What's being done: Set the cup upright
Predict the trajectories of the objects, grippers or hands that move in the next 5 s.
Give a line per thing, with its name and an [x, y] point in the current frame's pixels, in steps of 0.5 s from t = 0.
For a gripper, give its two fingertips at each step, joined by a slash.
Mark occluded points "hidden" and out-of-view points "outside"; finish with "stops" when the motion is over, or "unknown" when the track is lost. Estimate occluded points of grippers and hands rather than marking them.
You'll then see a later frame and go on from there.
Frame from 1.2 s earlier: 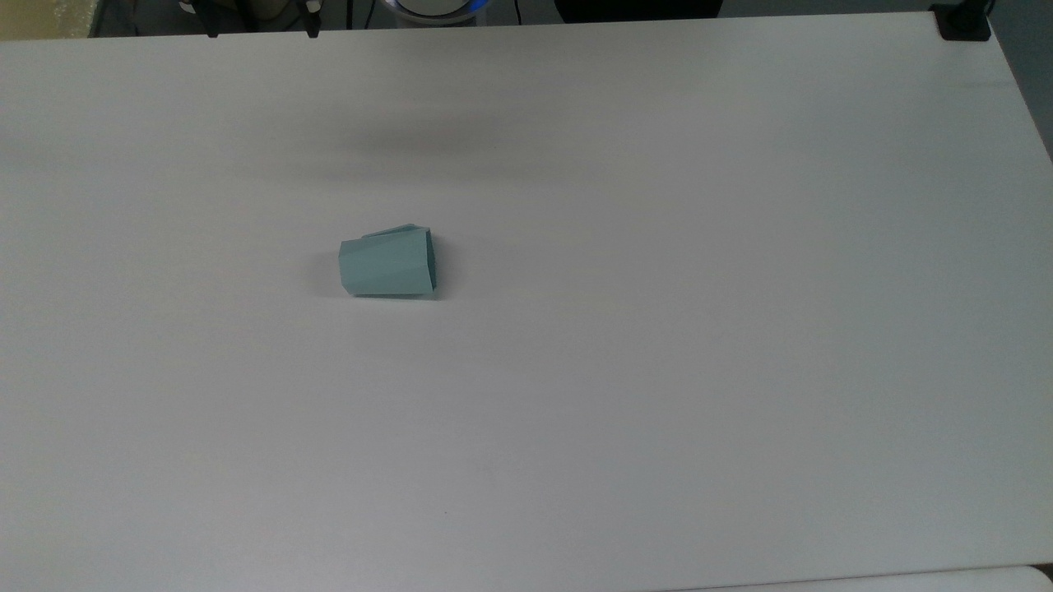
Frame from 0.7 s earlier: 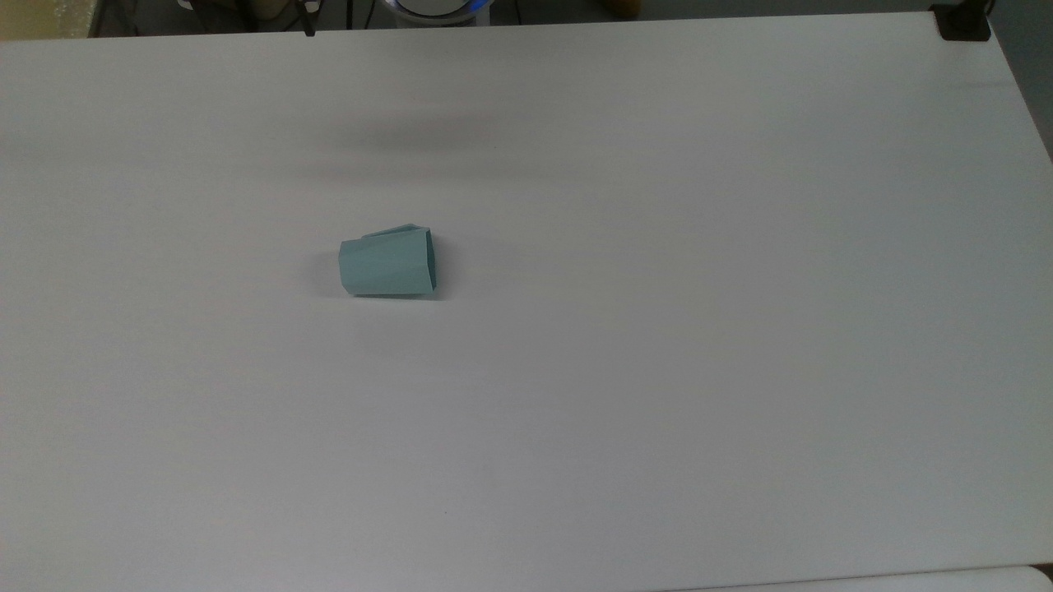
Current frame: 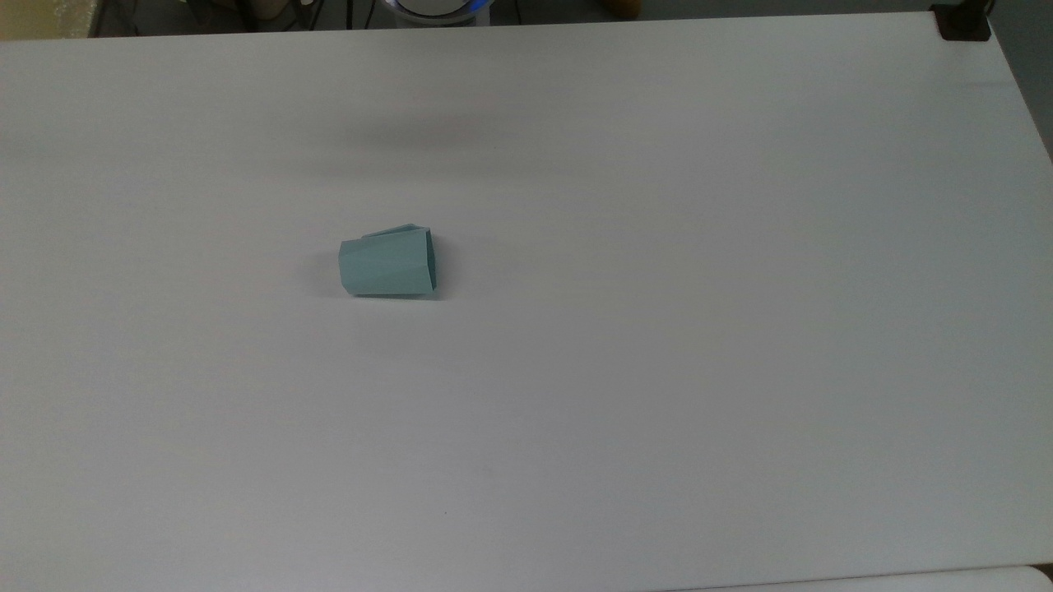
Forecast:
teal hexagonal cup: [388, 263] [388, 263] [388, 263] [388, 263] [388, 263] [386, 263] [379, 262] [389, 261] [429, 235] [473, 193] [470, 189]
black two-finger gripper: [201, 23]/[304, 26] [270, 48]/[375, 63] [376, 124]/[462, 150] [423, 186]/[486, 210] [415, 216]/[464, 241] [385, 223]/[427, 250] [377, 233]/[401, 248] [388, 235]/[402, 243] [412, 209]/[425, 216] [441, 172]/[452, 176] [430, 177]/[440, 179]

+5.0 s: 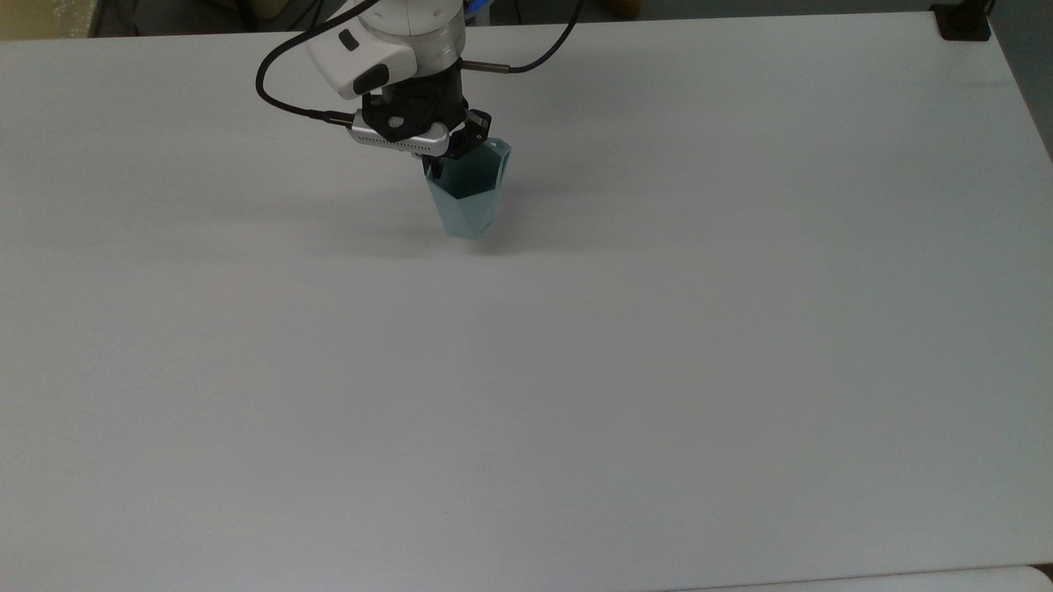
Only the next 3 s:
teal hexagonal cup: [469, 187] [478, 211] stops
black two-finger gripper: [429, 176]/[439, 178] [440, 196]/[450, 198] [441, 200]/[451, 202] [441, 202]/[459, 205] [416, 188]/[482, 197] [369, 154]/[458, 166] [268, 66]/[366, 68]

